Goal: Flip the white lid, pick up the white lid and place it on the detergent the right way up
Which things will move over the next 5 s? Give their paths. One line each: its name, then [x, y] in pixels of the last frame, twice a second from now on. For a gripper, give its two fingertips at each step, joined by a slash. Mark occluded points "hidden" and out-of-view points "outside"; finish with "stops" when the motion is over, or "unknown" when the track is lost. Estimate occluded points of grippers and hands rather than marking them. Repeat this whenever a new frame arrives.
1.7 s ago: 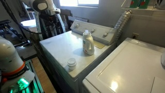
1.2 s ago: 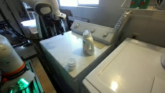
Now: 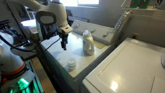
white detergent lid: [72, 64] [72, 64] [72, 64] [72, 64] [72, 63] [72, 59] [75, 55] [77, 52] [77, 50] stops
gripper: [65, 50]/[66, 44] [69, 53]/[72, 47] [71, 57]/[74, 51] [71, 59]/[74, 53] [71, 60]/[73, 57] [73, 56]/[73, 56] [76, 52]/[76, 52] [77, 51]/[77, 51] [78, 50]/[78, 50] [78, 50]/[78, 49] [79, 48]/[79, 47]

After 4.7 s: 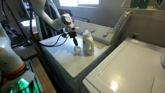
white detergent lid: [77, 50] [77, 50] [74, 51] [72, 52] [73, 52] [75, 51] [74, 51] [73, 52] [73, 51] [75, 49] [77, 46]
gripper: [78, 49]/[78, 49] [79, 47]/[79, 46] [77, 44]/[78, 41] [73, 43]/[77, 39] [69, 44]/[75, 40] [71, 50]/[77, 45] [72, 52]/[79, 47] [70, 53]/[78, 49] [70, 54]/[77, 51] [73, 54]/[77, 52] [76, 50]/[80, 47]

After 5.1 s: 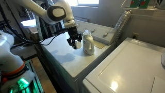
white detergent lid: [77, 45] [77, 45] [79, 39] [83, 31] [85, 26] [86, 26] [86, 25] [86, 25] [86, 27] [87, 29] [87, 30]
gripper: [76, 49]/[80, 46] [76, 49]/[81, 46] [80, 43]/[84, 40] [84, 32]/[87, 31] [87, 26]/[89, 25] [87, 26]/[90, 26] [87, 24]/[89, 24] [87, 25]/[90, 24] [88, 26]/[90, 25] [88, 29]/[90, 28] [88, 30]/[90, 28]

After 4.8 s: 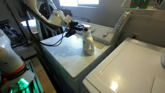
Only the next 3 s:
gripper: [88, 30]/[90, 28] [88, 30]/[90, 28] [88, 30]/[90, 28] [88, 32]/[90, 30] [87, 32]/[90, 30] [86, 27]/[90, 24] [84, 22]/[88, 19]

